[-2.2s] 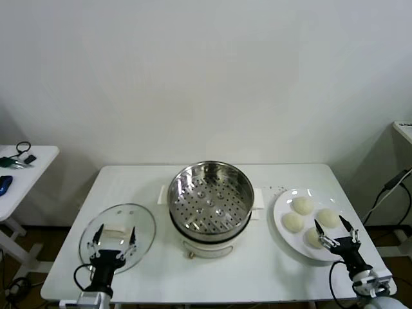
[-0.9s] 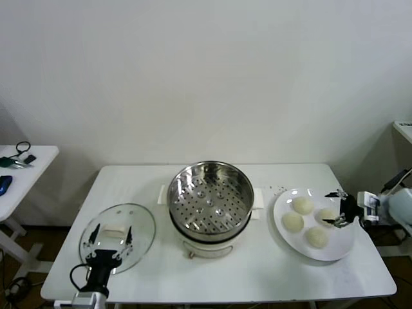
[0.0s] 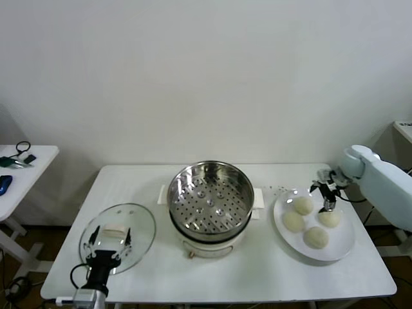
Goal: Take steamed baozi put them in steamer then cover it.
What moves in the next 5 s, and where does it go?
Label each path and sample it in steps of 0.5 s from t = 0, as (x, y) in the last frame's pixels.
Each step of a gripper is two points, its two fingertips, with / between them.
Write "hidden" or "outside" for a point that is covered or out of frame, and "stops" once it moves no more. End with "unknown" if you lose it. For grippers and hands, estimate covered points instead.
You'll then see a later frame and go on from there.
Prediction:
white baozi: (303, 205) (303, 205) (301, 205) (299, 198) (286, 186) (257, 184) (228, 183) (210, 183) stops
robot's left gripper: (99, 228)/(128, 230) (99, 228)/(129, 231) (100, 229)/(130, 232) (100, 231)/(129, 234) (100, 234)/(130, 237) (101, 235)/(130, 238) (102, 236)/(131, 239) stops
robot's right gripper: (307, 194)/(316, 214) (301, 196)/(309, 215) (298, 199)/(305, 215) (298, 194)/(305, 209) (276, 162)/(289, 175) (231, 156)/(249, 162) (204, 175)/(222, 175) (199, 186)/(219, 186) (198, 182)/(221, 182) (219, 165)/(243, 172) (266, 165)/(281, 187)

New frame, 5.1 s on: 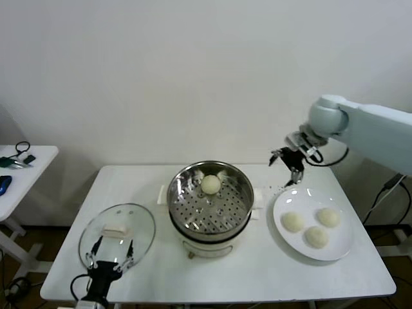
white baozi: (293, 222) (293, 222) (293, 222) (293, 218) (293, 211) (273, 179) (237, 164) (201, 181) (190, 200) stops
robot's right gripper: (273, 173)/(286, 194) (286, 202)/(296, 223) (289, 210)/(297, 231) (289, 214)/(296, 232) (291, 207)/(296, 223) (275, 164)/(281, 181) (227, 154)/(232, 172) (193, 179)/(198, 196) (188, 196)/(194, 213) (190, 189)/(199, 210) (211, 169)/(220, 191)

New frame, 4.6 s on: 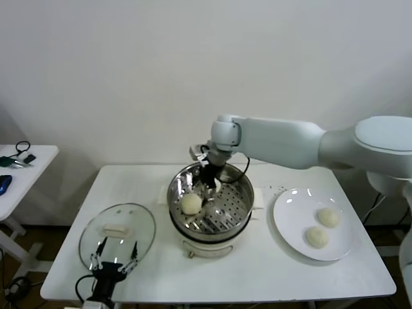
white baozi: (316, 237) (316, 237) (316, 237) (316, 237) (316, 237) (315, 237) (314, 236) (302, 228) (275, 209) (247, 189) (220, 201)
robot's left gripper: (106, 239)/(135, 244) (107, 239)/(136, 244) (107, 242)/(136, 246) (107, 242)/(136, 246) (107, 244)/(136, 248) (104, 246)/(134, 249) (103, 245)/(133, 249) (103, 245)/(133, 249) (103, 247)/(132, 250) stops
robot's right gripper: (193, 185)/(202, 207) (215, 167)/(225, 190) (251, 173)/(262, 197) (292, 188)/(304, 213) (318, 214)/(331, 238) (317, 223)/(330, 246) (307, 226)/(320, 249) (307, 229)/(318, 246) (292, 194)/(308, 208) (244, 174)/(265, 180) (202, 207)/(223, 205)

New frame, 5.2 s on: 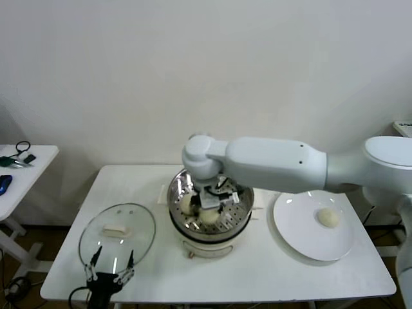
white baozi: (209, 214) (215, 223) stops
white baozi: (328, 218) (328, 218) (328, 218) (328, 218) (328, 218) (328, 218) (328, 217) (327, 214) (326, 212) (313, 207) (282, 197)
robot's left gripper: (101, 248)/(131, 252) (101, 250)/(131, 253) (101, 249)/(131, 253) (101, 249)/(131, 253) (100, 249)/(130, 252) (98, 251)/(129, 255) (99, 252)/(129, 255) (99, 253)/(130, 256) (99, 254)/(130, 257) (103, 254)/(133, 258) (111, 252)/(140, 257)
robot's right gripper: (197, 219)/(219, 215) (203, 229)/(225, 224) (202, 223)/(229, 218) (215, 185)/(241, 191) (267, 167)/(283, 188) (308, 193)/(318, 215) (325, 204)/(334, 225) (323, 208)/(332, 229) (323, 210)/(330, 226) (312, 192)/(317, 208) (272, 159)/(276, 175)

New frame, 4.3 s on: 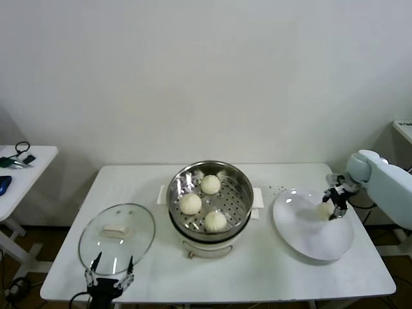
white baozi: (326, 211) (294, 201) (263, 191) (237, 185) (231, 196) (231, 200) stops
robot's left gripper: (100, 254)/(130, 258) (108, 252)/(137, 256) (113, 251)/(142, 257) (110, 248)/(139, 253) (108, 248)/(136, 253) (108, 246)/(136, 251) (104, 245)/(133, 250) (95, 243)/(125, 247) (90, 235)/(121, 239) (77, 227)/(109, 234) (104, 221)/(116, 237)
robot's right gripper: (321, 205)/(328, 221) (289, 166)/(294, 182) (252, 163)/(256, 181) (233, 179)/(238, 196) (228, 191)/(233, 207) (228, 190)/(235, 211) (228, 180)/(235, 201) (225, 156)/(225, 180) (252, 133)/(238, 154) (285, 146)/(264, 160) (307, 177)/(284, 186)

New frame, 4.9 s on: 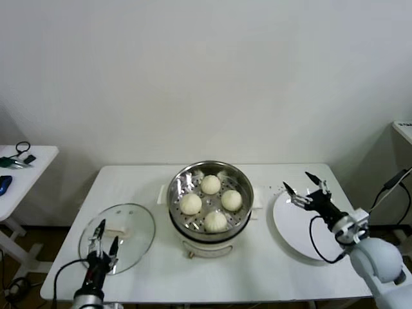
glass lid with white handle: (117, 239) (117, 239) (117, 239) (117, 239) (118, 238) (113, 234) (103, 230) (90, 216) (122, 196) (168, 189) (198, 194)
robot's left gripper: (97, 222)/(114, 237) (115, 220)/(116, 237) (113, 217)/(111, 233) (114, 210)/(114, 226) (114, 210)/(116, 222) (116, 216)/(116, 218) (107, 210)/(108, 211) (83, 197)/(84, 199) (110, 171)/(111, 173) (162, 162)/(162, 163) (192, 167)/(192, 169)
robot's right gripper: (305, 170)/(282, 180) (312, 193)/(289, 202) (315, 200)/(293, 208) (314, 204)/(291, 214) (313, 208)/(290, 218) (312, 208)/(290, 218) (312, 206)/(290, 216) (313, 204)/(290, 214) (310, 202)/(288, 212) (310, 204)/(288, 213) (313, 207)/(291, 215)

